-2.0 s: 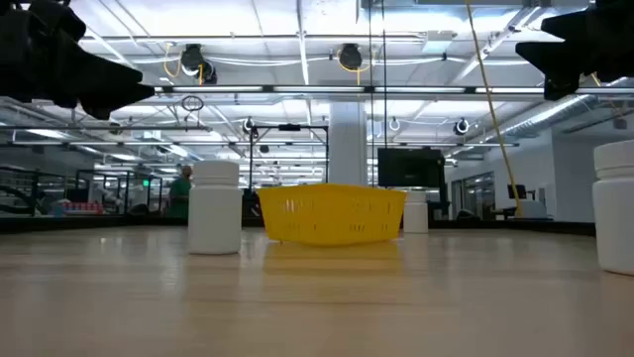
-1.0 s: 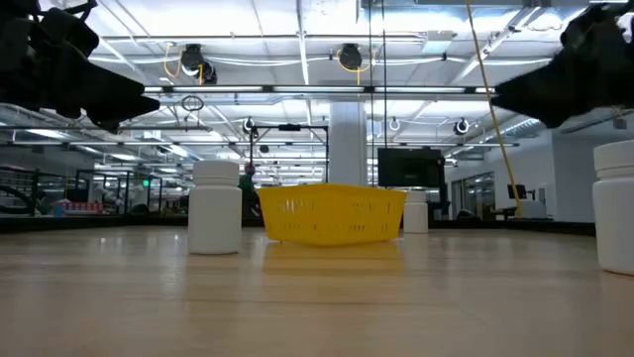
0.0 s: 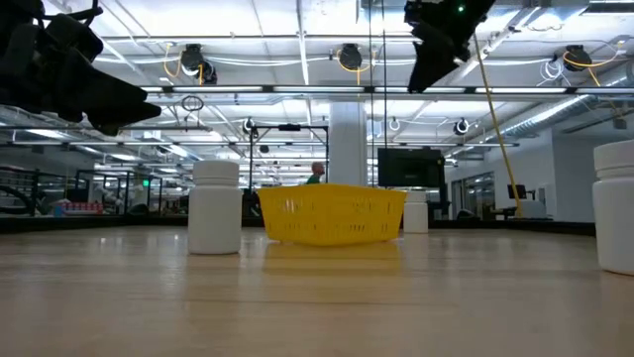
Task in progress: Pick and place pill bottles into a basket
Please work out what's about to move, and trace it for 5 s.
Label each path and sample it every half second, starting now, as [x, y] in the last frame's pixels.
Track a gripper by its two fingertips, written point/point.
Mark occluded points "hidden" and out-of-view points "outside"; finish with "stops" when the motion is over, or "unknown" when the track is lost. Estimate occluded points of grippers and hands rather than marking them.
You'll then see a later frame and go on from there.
white pill bottle: [416, 212] [416, 212] [416, 212] [416, 212] [416, 212] [416, 212] [414, 212] [401, 207] [374, 155] [353, 137] [343, 159]
robot's right gripper: [408, 83]/[417, 83] [416, 103]/[431, 110] [416, 146]/[429, 148] [403, 162]/[417, 162] [409, 176]/[422, 176] [407, 189]/[421, 189] [408, 189]/[419, 188] [402, 186]/[407, 186] [381, 139]/[386, 141] [352, 89]/[355, 97] [352, 142]/[354, 145]

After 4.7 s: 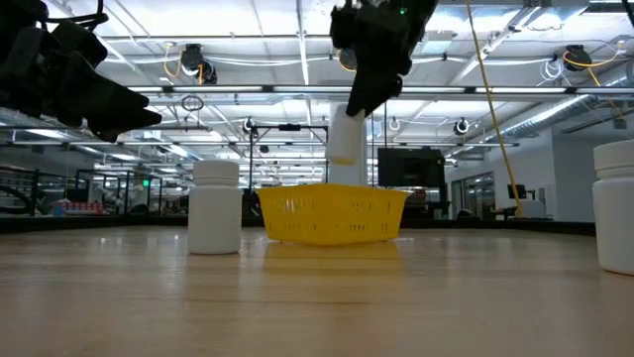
white pill bottle: [346, 135] [342, 176] [339, 208] stops
robot's right gripper: [352, 108]/[355, 114] [350, 157]/[352, 161] [349, 183]/[350, 184] [343, 182]/[345, 183] [337, 170]/[343, 173] [340, 18]/[347, 52] outside/[440, 27] [506, 49]/[516, 87] [555, 48]/[557, 90] [614, 91]/[607, 132] outside/[626, 153]

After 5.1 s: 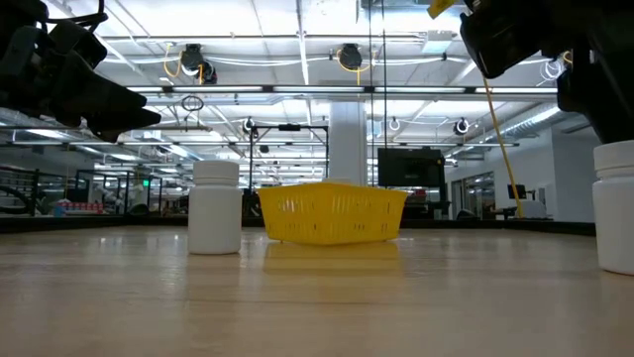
white pill bottle: [627, 207] [627, 207] [626, 205] [624, 203] [574, 202] [451, 149] [381, 94] [380, 100] [384, 138] [375, 161] [373, 168]
robot's right gripper: outside/[625, 154] [629, 130]/[618, 172] outside/[632, 194] outside/[632, 191] [590, 172]/[582, 187] [452, 115]/[453, 130] [383, 78]/[387, 89] [385, 75]/[387, 81] [392, 122]/[392, 126] [379, 137]/[379, 141] [381, 143]/[381, 146]

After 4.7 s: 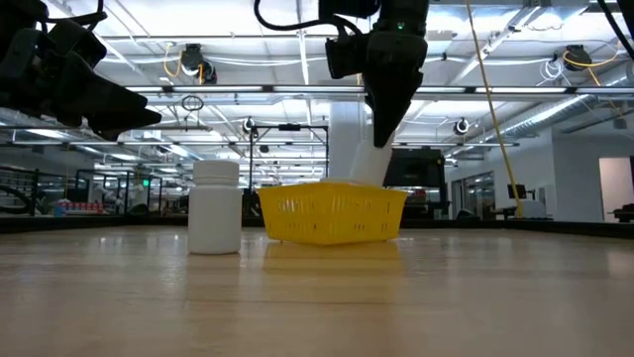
white pill bottle: [371, 165] [374, 170] [377, 175] [376, 185] [375, 199] [372, 207] [368, 208] stops
robot's right gripper: [381, 140]/[381, 143] [387, 152]/[387, 155] [385, 155]/[385, 159] [381, 155]/[381, 160] [389, 188]/[388, 190] [385, 189]/[385, 193] [384, 190]/[384, 196] [375, 162]/[378, 168] [334, 2]/[339, 22] [447, 3]/[450, 22] [483, 44]/[475, 61]

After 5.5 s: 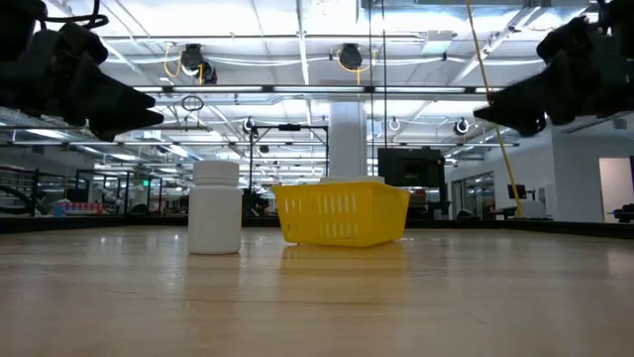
robot's left gripper: [166, 118]/[157, 102] [160, 118]/[163, 105] [158, 143]/[169, 133] [187, 147]/[199, 141] [191, 156]/[209, 152] [205, 172]/[221, 169] [204, 187]/[217, 188] [213, 188]/[225, 186] [216, 187]/[227, 187] [213, 188]/[223, 187] [209, 204]/[218, 203]

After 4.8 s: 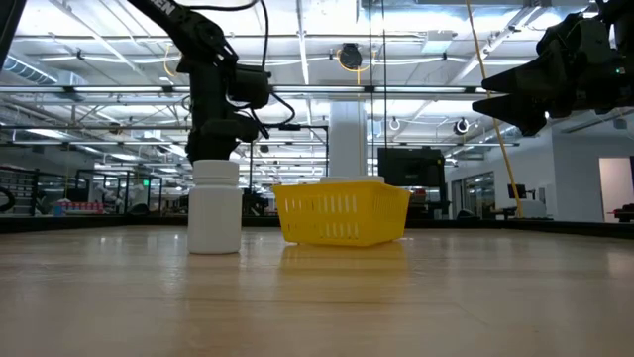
white pill bottle: hidden hidden hidden hidden hidden hidden [252, 169] [266, 139] [289, 102] [305, 114] [312, 125]
robot's left gripper: [213, 191]/[223, 189] [209, 209]/[216, 208] [205, 207]/[211, 206] [205, 204]/[211, 204] [211, 204]/[216, 204] [212, 204]/[214, 203] [236, 187]/[237, 186] [278, 118]/[277, 112] [289, 94]/[284, 84] [304, 111]/[298, 100] [310, 118]/[305, 110]

